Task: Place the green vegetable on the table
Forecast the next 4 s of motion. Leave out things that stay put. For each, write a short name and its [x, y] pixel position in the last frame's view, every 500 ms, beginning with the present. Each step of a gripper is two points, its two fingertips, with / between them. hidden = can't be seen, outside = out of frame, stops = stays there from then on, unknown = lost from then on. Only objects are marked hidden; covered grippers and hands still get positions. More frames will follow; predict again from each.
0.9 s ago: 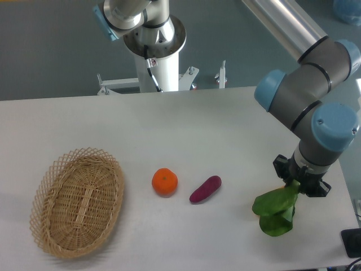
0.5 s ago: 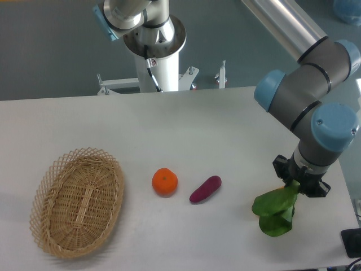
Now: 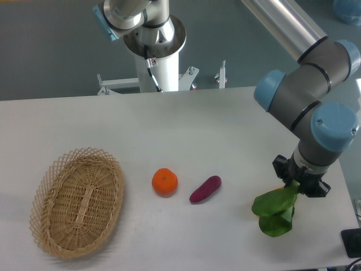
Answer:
green bok choy: [279, 207] [271, 211] [222, 226] [190, 226] [175, 224] [175, 228] stops
gripper: [293, 190]/[290, 188] [289, 193]/[285, 191] [238, 214]/[234, 211] [204, 214]/[200, 211] [196, 216]/[184, 204] [203, 217]/[181, 195] [246, 205]/[220, 184] [294, 201]/[264, 180] [318, 197]/[288, 175]

